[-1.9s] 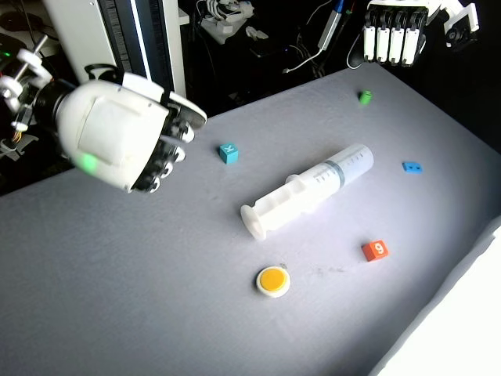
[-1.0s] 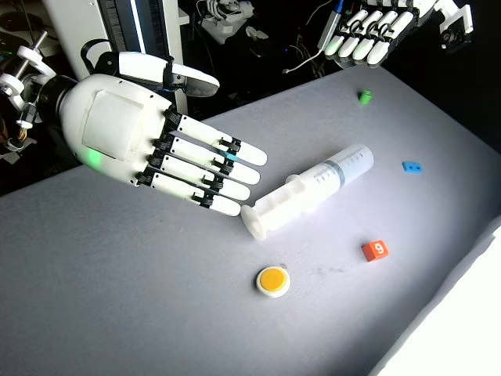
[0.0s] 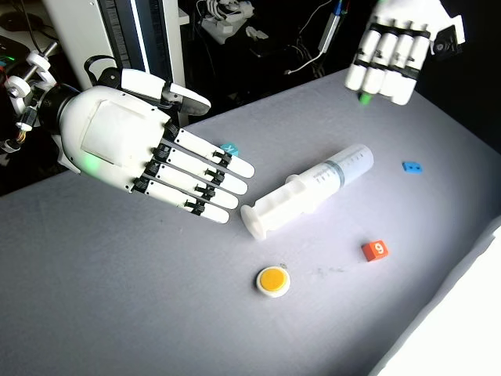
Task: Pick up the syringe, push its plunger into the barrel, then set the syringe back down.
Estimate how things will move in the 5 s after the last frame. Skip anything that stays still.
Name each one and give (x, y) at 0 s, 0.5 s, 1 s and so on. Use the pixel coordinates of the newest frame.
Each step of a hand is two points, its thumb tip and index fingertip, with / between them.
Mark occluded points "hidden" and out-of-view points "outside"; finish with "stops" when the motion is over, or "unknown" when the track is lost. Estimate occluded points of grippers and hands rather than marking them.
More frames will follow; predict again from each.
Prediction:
large translucent plastic syringe: (308, 190) (308, 190) (308, 190) (308, 190) (308, 190) (308, 189) (303, 184) (296, 179) (293, 175) (319, 160) (337, 139)
left robot hand: (208, 108)/(252, 172) (209, 103)/(254, 167) (210, 99)/(256, 162) (211, 97)/(257, 160) (210, 95)/(258, 159) (210, 93)/(258, 156) (211, 92)/(258, 154) (211, 89)/(259, 153) (214, 92)/(261, 158) (229, 100)/(268, 184) (249, 83)/(289, 188)
right robot hand: (354, 66)/(352, 88) (334, 88)/(355, 121) (313, 110)/(359, 155) (304, 129)/(350, 177) (299, 147)/(341, 195) (301, 157)/(339, 205) (304, 161)/(333, 204) (295, 154)/(319, 189) (292, 148)/(315, 185) (313, 129)/(343, 168) (322, 111)/(362, 152)

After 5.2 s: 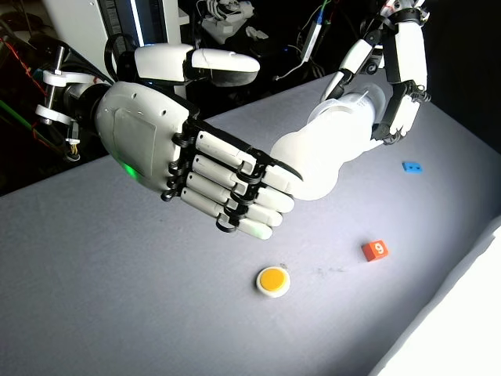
large translucent plastic syringe: (341, 129) (339, 124) (340, 123) (341, 122) (341, 118) (343, 112) (339, 116) (335, 122) (330, 128) (325, 141) (320, 153)
left robot hand: (258, 70)/(301, 183) (291, 49)/(347, 164) (302, 57)/(353, 166) (313, 66)/(360, 168) (320, 65)/(363, 156) (322, 63)/(363, 143) (311, 63)/(354, 149) (296, 65)/(343, 159) (282, 67)/(333, 170) (268, 80)/(316, 175) (254, 94)/(299, 180)
right robot hand: (323, 104)/(368, 146) (319, 96)/(362, 144) (318, 99)/(360, 145) (318, 103)/(359, 145) (318, 105)/(360, 144) (315, 103)/(357, 142) (313, 106)/(352, 146) (311, 110)/(347, 151) (309, 114)/(341, 156) (307, 127)/(335, 166) (304, 139)/(329, 177)

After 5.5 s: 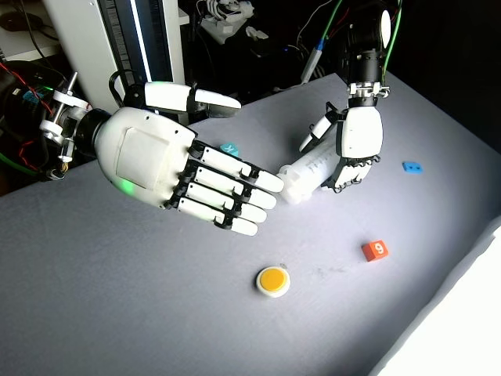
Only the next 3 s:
left robot hand: (240, 108)/(282, 186) (240, 107)/(283, 184) (240, 106)/(283, 182) (240, 105)/(284, 180) (239, 97)/(232, 152) (233, 115)/(216, 146) (226, 127)/(211, 146)
right robot hand: (301, 151)/(323, 187) (301, 133)/(336, 180) (301, 115)/(349, 172) (301, 97)/(362, 164) (320, 63)/(356, 80) (329, 52)/(349, 55) (337, 56)/(345, 50)

